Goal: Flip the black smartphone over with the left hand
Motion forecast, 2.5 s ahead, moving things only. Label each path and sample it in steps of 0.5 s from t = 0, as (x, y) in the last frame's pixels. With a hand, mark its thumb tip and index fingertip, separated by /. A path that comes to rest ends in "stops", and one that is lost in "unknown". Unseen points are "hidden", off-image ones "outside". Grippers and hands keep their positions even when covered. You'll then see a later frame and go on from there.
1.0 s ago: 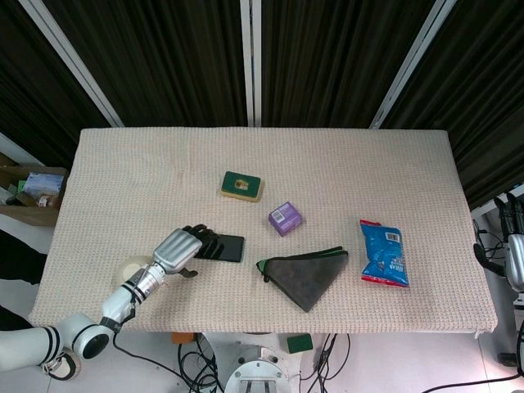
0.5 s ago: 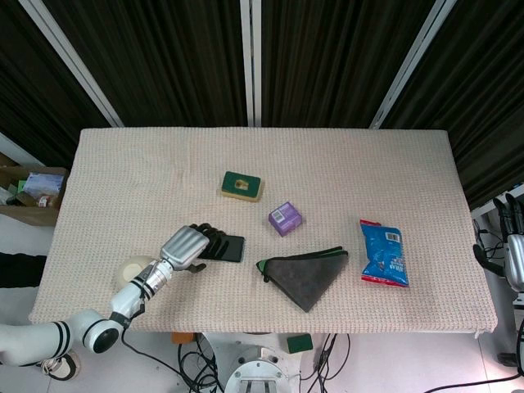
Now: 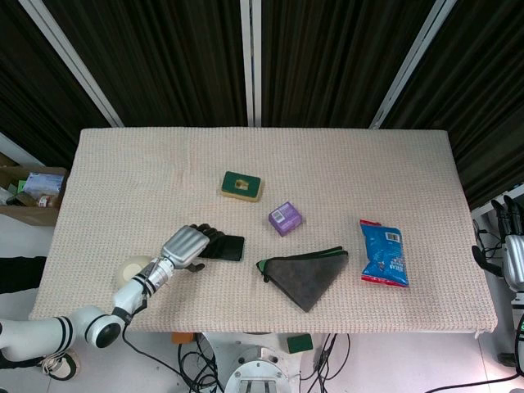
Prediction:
black smartphone with teal back: (218, 246) (218, 244) (219, 235) (219, 225) (216, 216) (215, 214)
left robot hand: (204, 265)/(210, 236) (205, 257)/(208, 231) (206, 245)/(208, 225) (208, 227)/(206, 217) (200, 211)/(200, 187) (191, 206)/(200, 159)

